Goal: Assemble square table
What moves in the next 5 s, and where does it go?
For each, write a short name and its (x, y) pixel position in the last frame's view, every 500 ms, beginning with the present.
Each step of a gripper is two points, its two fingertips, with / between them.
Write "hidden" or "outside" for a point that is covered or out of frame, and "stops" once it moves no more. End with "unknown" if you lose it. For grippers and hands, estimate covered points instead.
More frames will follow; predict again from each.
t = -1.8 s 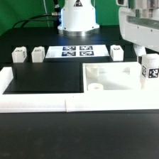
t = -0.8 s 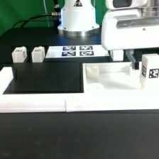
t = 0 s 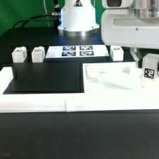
gripper: (144, 68)/(158, 70) (148, 66)/(155, 71) (151, 66)/(150, 71) (152, 63)/(150, 74) outside outside outside (158, 45)/outside (122, 33)/(134, 36) (121, 37)/(142, 38) (129, 42)/(156, 42)

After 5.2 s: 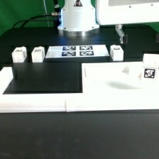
white table leg: (117, 53) (117, 53) (117, 53) (117, 53) (117, 53) (117, 53) (117, 53) (115, 50) (108, 37) (102, 27) (102, 32)
gripper: (128, 43)/(156, 42) (124, 49)/(147, 47) (112, 47)/(136, 46) (102, 45)/(124, 44) (107, 49)/(129, 50) (109, 53)/(130, 55) (109, 54)/(126, 55) (113, 54)/(122, 55) (111, 42)/(121, 43) (97, 27)/(108, 27) (97, 29)/(109, 29)

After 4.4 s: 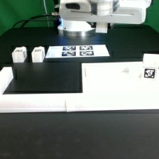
white table leg: (102, 26) (102, 31) (102, 35) (103, 37) (100, 42) (97, 52) (95, 59) (97, 63) (97, 65) (97, 68) (97, 69)
gripper: (96, 26)/(107, 26) (97, 29)/(109, 29) (100, 32)/(113, 32) (95, 27)/(110, 27) (96, 26)/(111, 26) (89, 41)/(104, 41) (91, 49)/(106, 50) (91, 52)/(106, 52) (91, 52)/(106, 52) (91, 55)/(106, 56) (86, 57)/(111, 58)

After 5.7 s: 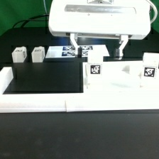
gripper: (82, 56)/(114, 58) (76, 56)/(108, 57) (75, 56)/(109, 55) (77, 61)/(110, 60) (84, 61)/(103, 61) (86, 61)/(99, 63) (86, 62)/(92, 65) (92, 61)/(92, 64) (92, 61)/(108, 67) (83, 63)/(112, 66) (87, 64)/(112, 66)

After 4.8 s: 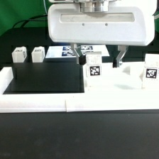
white table leg: (94, 70) (95, 71) (97, 71) (98, 71) (97, 71) (95, 71) (95, 72) (94, 72) (95, 72) (95, 72) (96, 72)
gripper: (84, 64)/(114, 66) (92, 64)/(104, 66) (98, 65)/(103, 68) (102, 64)/(104, 69) (90, 64)/(109, 70) (83, 67)/(113, 67) (88, 67)/(107, 68) (93, 66)/(102, 69) (98, 67)/(100, 71) (92, 66)/(109, 71) (86, 68)/(113, 70)

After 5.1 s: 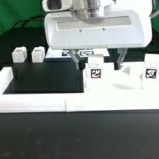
gripper: (85, 68)/(114, 69) (90, 68)/(110, 69) (94, 67)/(103, 70) (99, 69)/(100, 74) (92, 70)/(111, 76) (82, 70)/(113, 70) (86, 70)/(102, 70) (86, 70)/(97, 72) (89, 68)/(90, 73) (84, 67)/(100, 74) (78, 69)/(105, 72)

